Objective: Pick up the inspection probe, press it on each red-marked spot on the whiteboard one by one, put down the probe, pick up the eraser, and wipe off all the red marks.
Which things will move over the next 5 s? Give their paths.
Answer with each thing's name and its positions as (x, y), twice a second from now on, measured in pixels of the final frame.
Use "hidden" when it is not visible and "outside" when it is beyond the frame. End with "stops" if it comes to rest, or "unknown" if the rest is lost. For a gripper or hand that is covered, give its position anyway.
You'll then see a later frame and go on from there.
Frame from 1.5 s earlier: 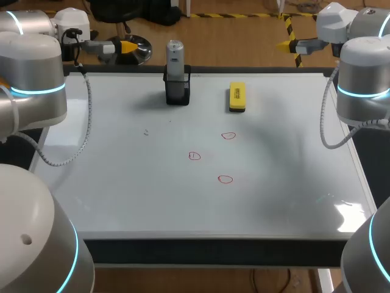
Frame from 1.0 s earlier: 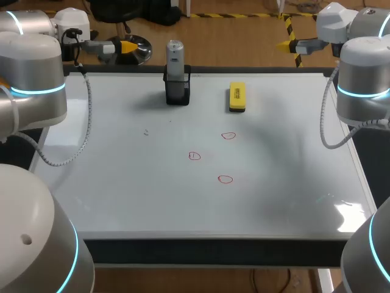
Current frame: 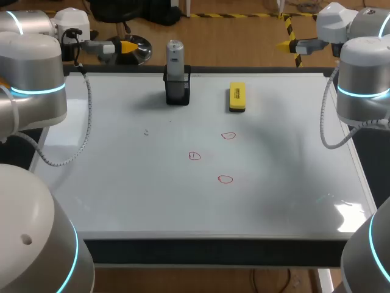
robot's left gripper: (115, 39) (115, 39) (115, 39) (115, 39) (115, 39) (115, 39) (117, 39) (128, 42) (144, 47) (158, 54) (170, 58)

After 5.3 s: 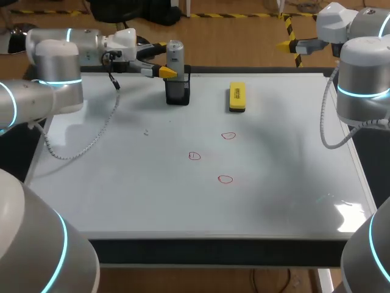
grey inspection probe: (175, 70) (175, 70) (175, 70) (175, 70) (176, 68) (176, 67) (174, 67) (175, 66) (177, 59) (176, 50) (171, 32)
robot's left gripper: (175, 58) (182, 58) (183, 61) (183, 64) (184, 64) (183, 62) (180, 62) (183, 62) (186, 55) (185, 45) (180, 28)

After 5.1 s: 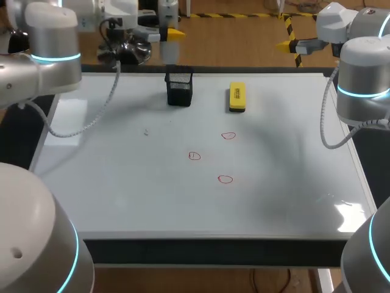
grey inspection probe: (169, 29) (145, 40) (129, 54) (127, 69) (126, 75) stops
robot's left gripper: (177, 24) (150, 30) (135, 47) (135, 64) (132, 69) stops
robot's right gripper: (296, 32) (296, 32) (296, 32) (296, 32) (296, 32) (296, 32) (283, 37) (265, 40) (247, 46) (241, 59) (242, 67)

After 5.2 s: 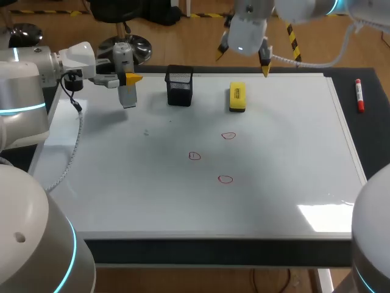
robot's right gripper: (242, 68) (245, 71) (247, 71) (240, 70) (236, 79) (236, 87) (236, 90) (236, 92) (237, 95) (239, 95) (240, 95)

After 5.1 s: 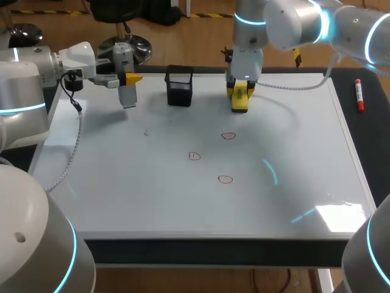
grey inspection probe: (126, 75) (126, 75) (126, 75) (126, 75) (126, 75) (126, 75) (126, 75) (126, 75) (131, 76) (145, 84) (158, 93)
yellow whiteboard eraser: (240, 98) (239, 98) (239, 90) (246, 83) (258, 82) (270, 80) (276, 80) stops
robot's left gripper: (133, 69) (133, 69) (133, 69) (133, 69) (133, 69) (133, 69) (133, 69) (133, 69) (136, 68) (152, 76) (172, 89)
robot's right gripper: (240, 95) (239, 95) (239, 88) (246, 81) (260, 77) (272, 77) (279, 78) stops

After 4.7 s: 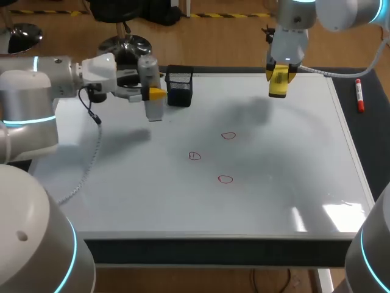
grey inspection probe: (151, 88) (162, 96) (172, 104) (182, 113) (185, 120) (191, 127) (192, 128) stops
robot's left gripper: (160, 82) (179, 93) (188, 101) (191, 108) (195, 115) (201, 122) (203, 123) (202, 125) stops

